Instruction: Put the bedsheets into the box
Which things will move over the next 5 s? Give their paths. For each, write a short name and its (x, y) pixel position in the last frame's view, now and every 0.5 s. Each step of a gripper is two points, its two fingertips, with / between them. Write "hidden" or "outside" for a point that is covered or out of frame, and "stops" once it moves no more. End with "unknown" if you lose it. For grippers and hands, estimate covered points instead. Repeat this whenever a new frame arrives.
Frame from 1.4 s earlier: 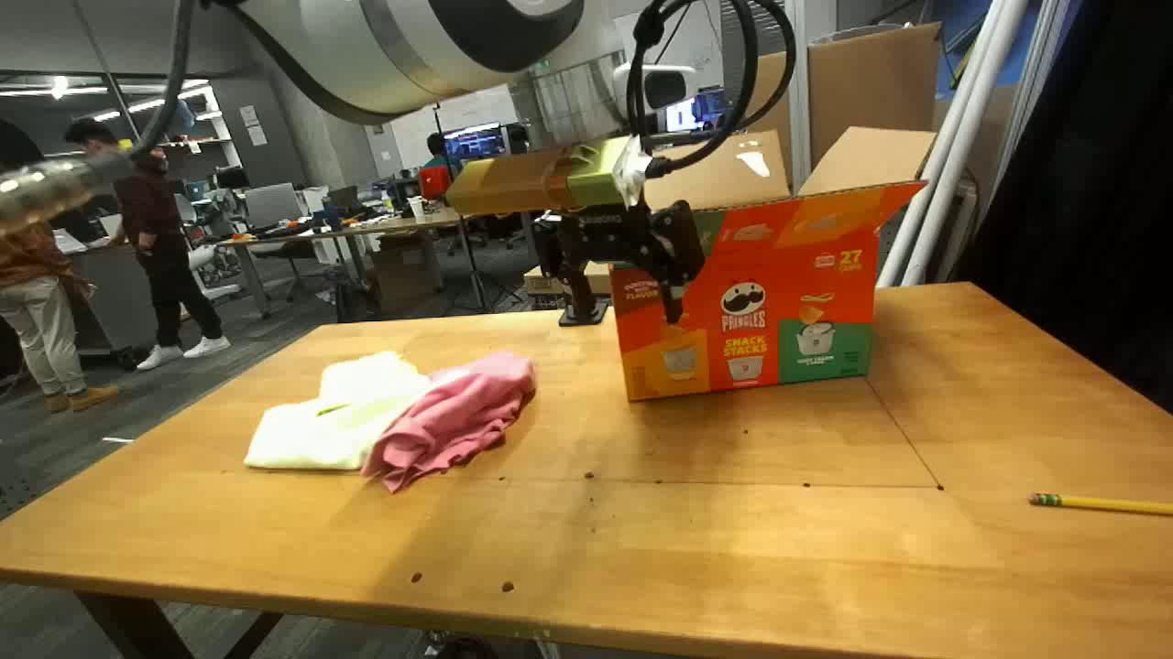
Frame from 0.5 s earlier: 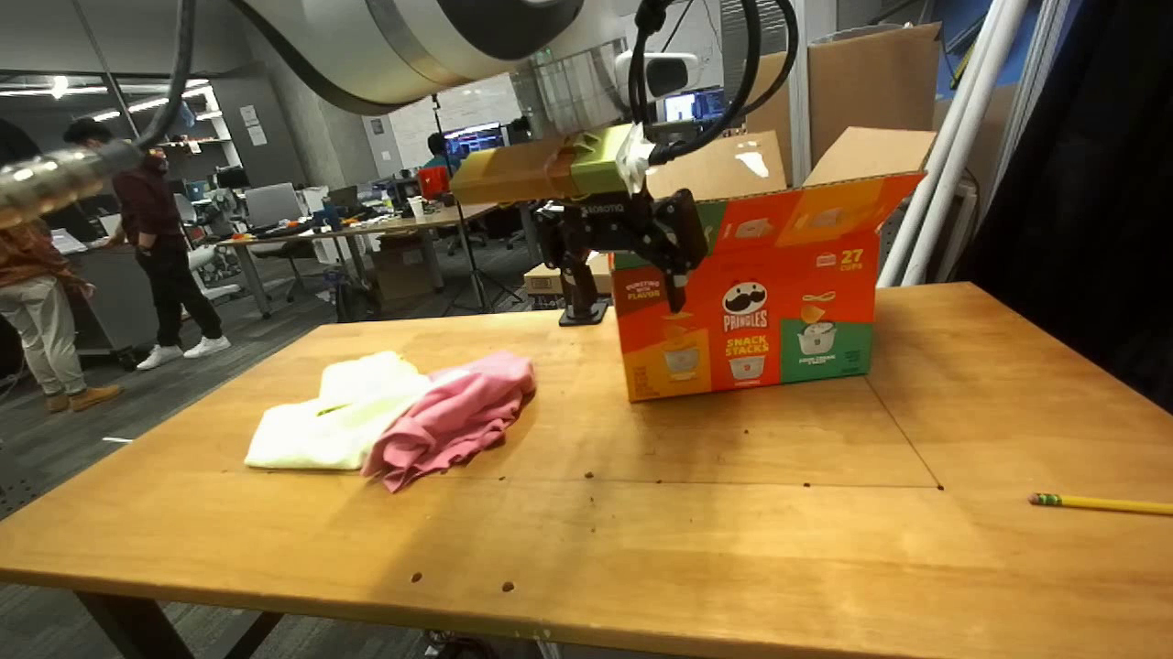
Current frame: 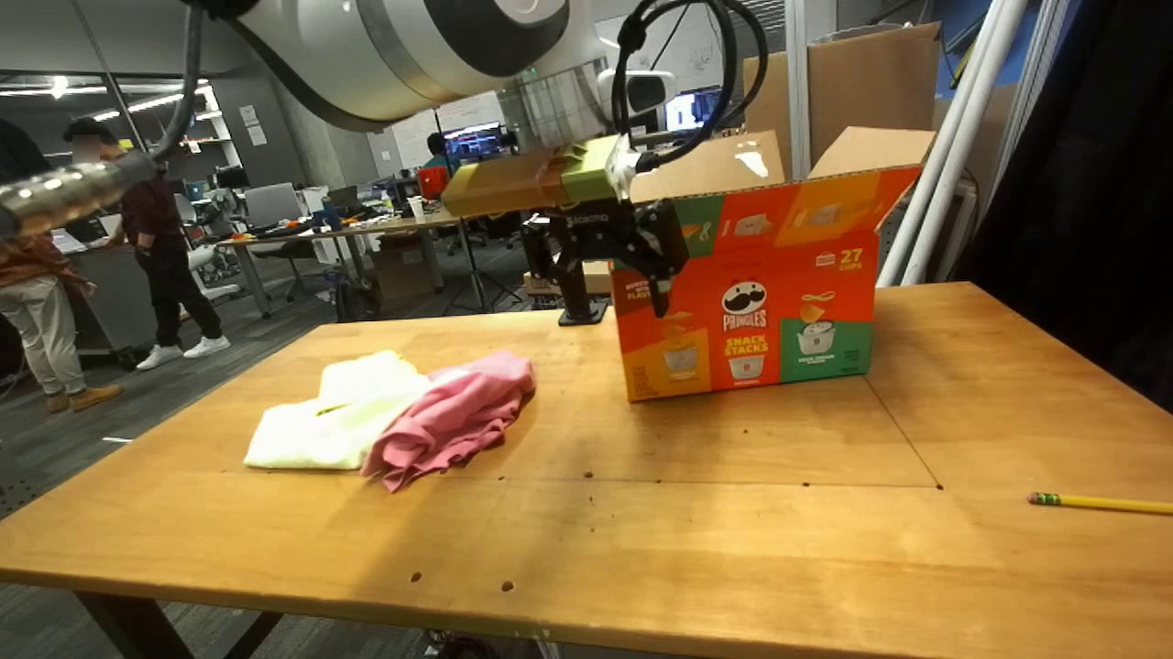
pink cloth: (453, 417) (453, 417) (453, 417) (453, 417) (453, 417) (453, 418) (454, 420) (467, 411) (511, 339) (532, 227) (546, 99)
gripper: (662, 314)/(581, 316) (574, 305)/(505, 317) (508, 304)/(444, 314) (521, 337)/(454, 347) (516, 362)/(445, 373) (509, 391)/(436, 401) (490, 405)/(457, 409) (481, 384)/(480, 384) (509, 309)/(508, 310) (521, 188)/(519, 189) (539, 49)/(537, 50)

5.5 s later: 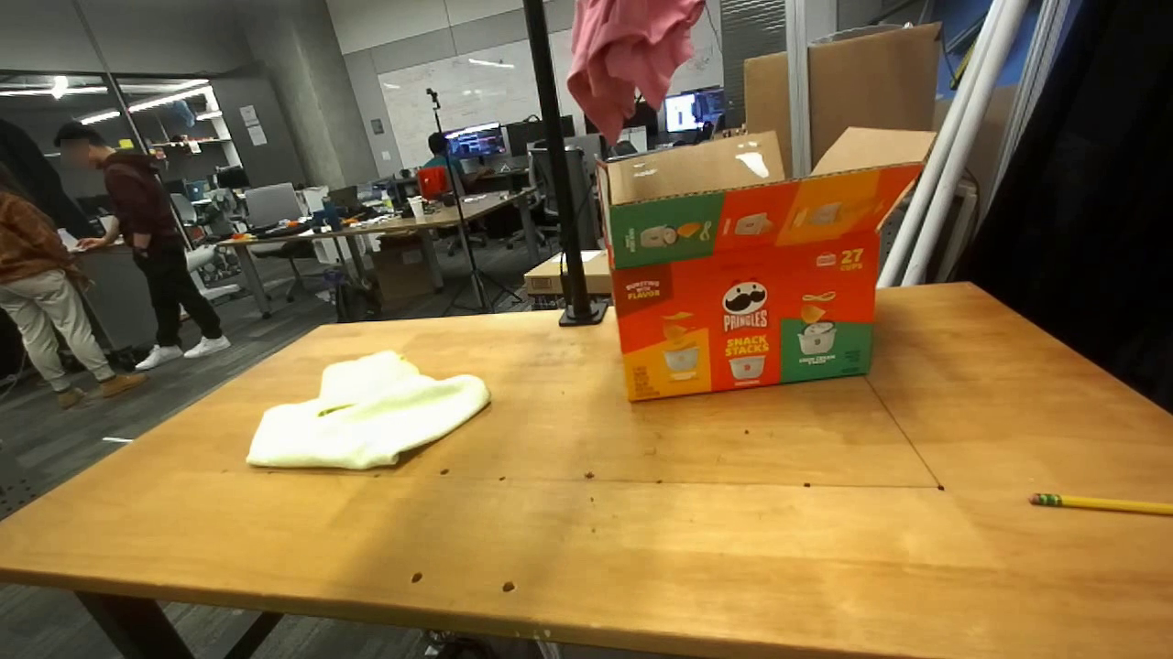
pink cloth: (630, 42) (693, 105) hidden hidden hidden hidden hidden hidden hidden hidden hidden
gripper: outside (699, 30)/(696, 31) (711, 136)/(671, 154) (685, 116)/(618, 149) (599, 87)/(534, 115) (514, 186)/(446, 203) (482, 245)/(413, 263) (421, 298)/(349, 321) (388, 348)/(310, 371) (348, 394)/(266, 415) (346, 422)/(265, 443)

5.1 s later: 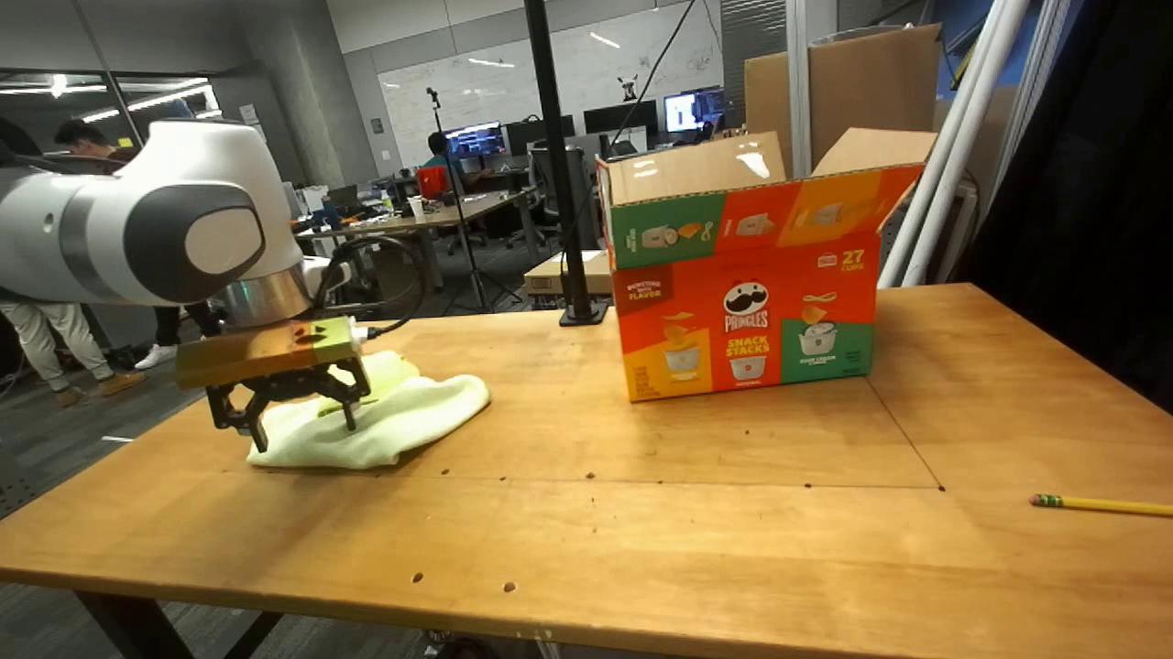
large pale green cloth: (365, 425) (366, 427) (363, 428) (361, 350) (359, 272) (379, 165) (433, 80) (510, 44) (615, 63) (638, 140) (643, 168)
gripper: (347, 426)/(266, 447) (356, 448)/(277, 468) (333, 459)/(293, 469) (325, 429)/(324, 430) (352, 282)/(352, 282) (361, 121)/(361, 121) (403, 15)/(403, 15) outside outside (641, 86)/(606, 108) (626, 124)/(554, 165)

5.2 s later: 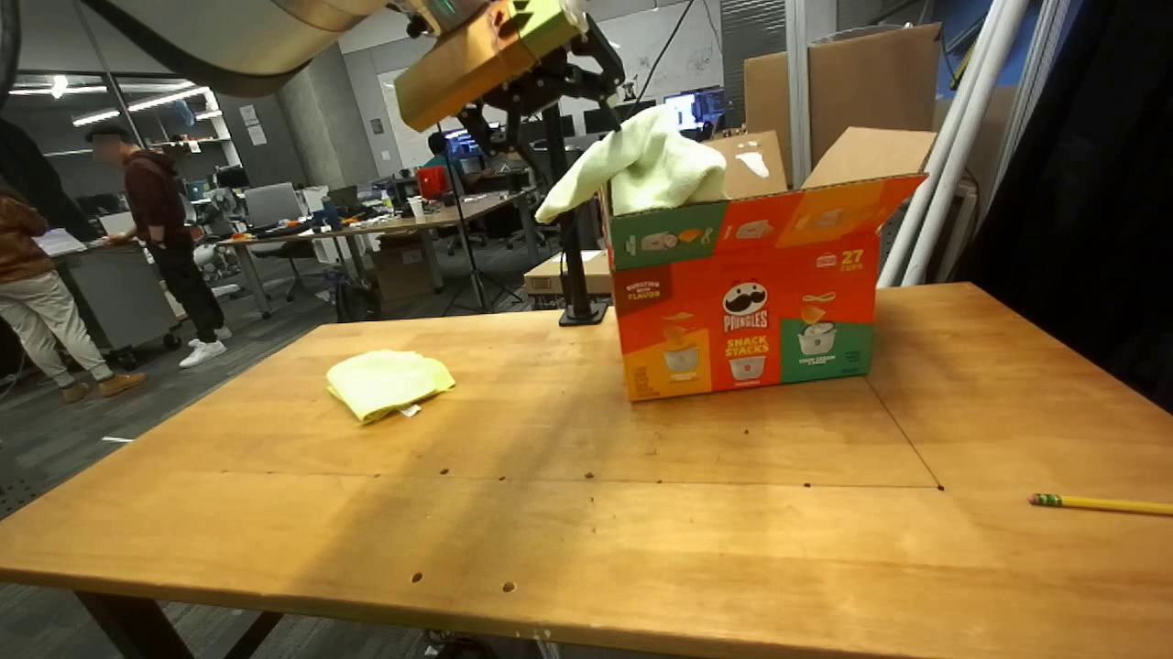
small yellow cloth: (388, 384) (388, 384) (388, 384) (388, 384) (388, 384) (388, 384) (388, 384) (388, 385) (388, 386) (388, 378) (434, 361)
gripper: (615, 127)/(543, 168) (544, 158)/(478, 198) (446, 229)/(380, 268) (374, 263)/(304, 299) (356, 258)/(284, 284) (385, 289)/(319, 311) (399, 330)/(334, 350) (418, 352)/(355, 371) (442, 383)/(382, 403) (432, 382)/(404, 392) (464, 367)/(461, 368)

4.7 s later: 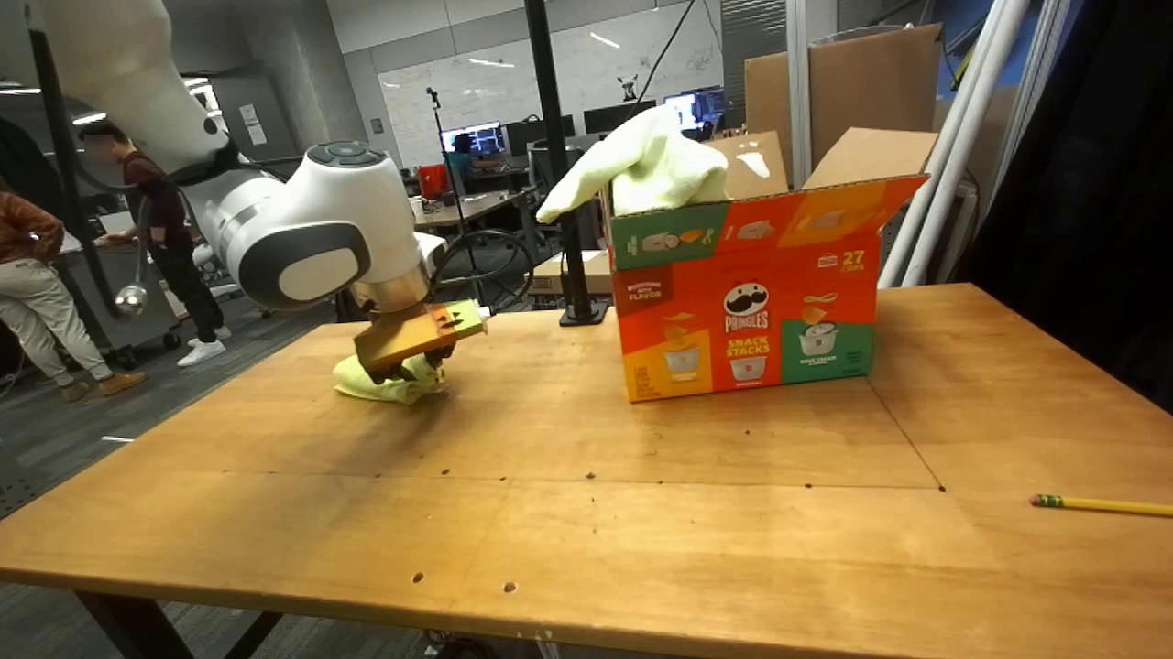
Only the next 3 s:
small yellow cloth: (388, 375) (457, 350) (530, 269) (551, 183) (592, 106) (683, 42) (720, 115)
gripper: (431, 381)/(415, 387) (493, 350)/(491, 351) (553, 251)/(550, 252) (579, 162)/(576, 164) (618, 87)/(616, 89) (722, 2)/(718, 4) (753, 65)/(742, 73)

